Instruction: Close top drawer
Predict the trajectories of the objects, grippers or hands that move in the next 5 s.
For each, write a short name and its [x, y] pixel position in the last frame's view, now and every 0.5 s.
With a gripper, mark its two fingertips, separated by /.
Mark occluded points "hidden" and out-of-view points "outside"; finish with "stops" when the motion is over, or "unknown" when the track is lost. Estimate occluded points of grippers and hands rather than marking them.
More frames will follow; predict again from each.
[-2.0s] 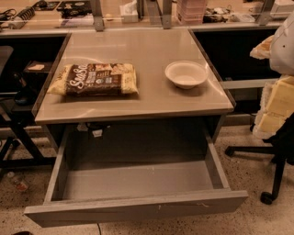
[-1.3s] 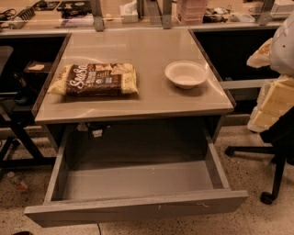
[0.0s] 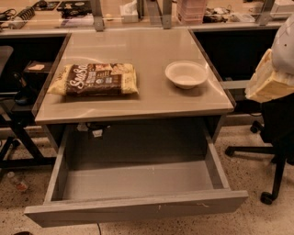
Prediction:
robot gripper: [247, 91]/[248, 95] [258, 122]/[259, 126] [258, 149]/[259, 154] [249, 173]/[250, 178] [233, 202]/[234, 207] [221, 224]/[222, 229] [216, 230]/[218, 233] [204, 232]/[205, 233] [195, 225]/[196, 228] [189, 217]/[191, 221] [189, 216]/[191, 220]

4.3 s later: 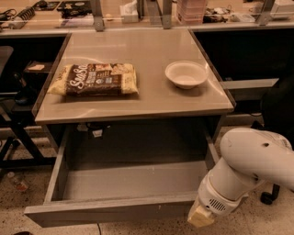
gray wooden drawer: [136, 169] [136, 169] [136, 169] [136, 168] [136, 160] [136, 152] stops
robot gripper: [189, 217]/[191, 221] [189, 216]/[191, 221] [190, 216]/[191, 220] [192, 211]/[190, 227] [196, 199]/[189, 233] [197, 194]/[190, 233] [193, 207]/[190, 227] [190, 216]/[190, 221] [189, 205]/[190, 209] [188, 194]/[189, 197] [187, 190]/[188, 194]

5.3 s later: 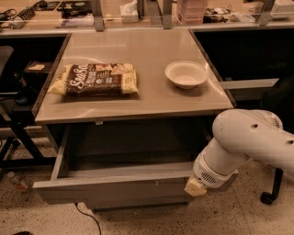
gray wooden drawer: [136, 152] [135, 146] [135, 140] [135, 136] stops
robot gripper: [186, 187]/[187, 191] [189, 179]/[185, 201] [193, 171]/[183, 210] [194, 168]/[182, 213] [191, 176]/[184, 204] [188, 185]/[187, 194] [182, 182]/[184, 186] [176, 175]/[178, 179] [170, 170]/[172, 174] [167, 167]/[168, 170] [167, 167]/[169, 170]

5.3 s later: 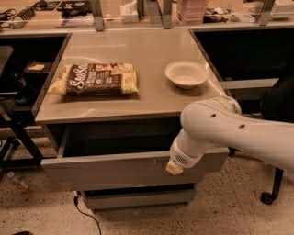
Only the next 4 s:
gray wooden drawer: [135, 136] [134, 131] [134, 125] stops
robot gripper: [167, 167]/[169, 170] [173, 154]/[162, 187] [173, 150]/[161, 191] [171, 154]/[162, 186] [169, 158]/[164, 177] [167, 162]/[167, 169] [162, 156]/[164, 159] [161, 152]/[163, 155] [161, 149]/[162, 152]

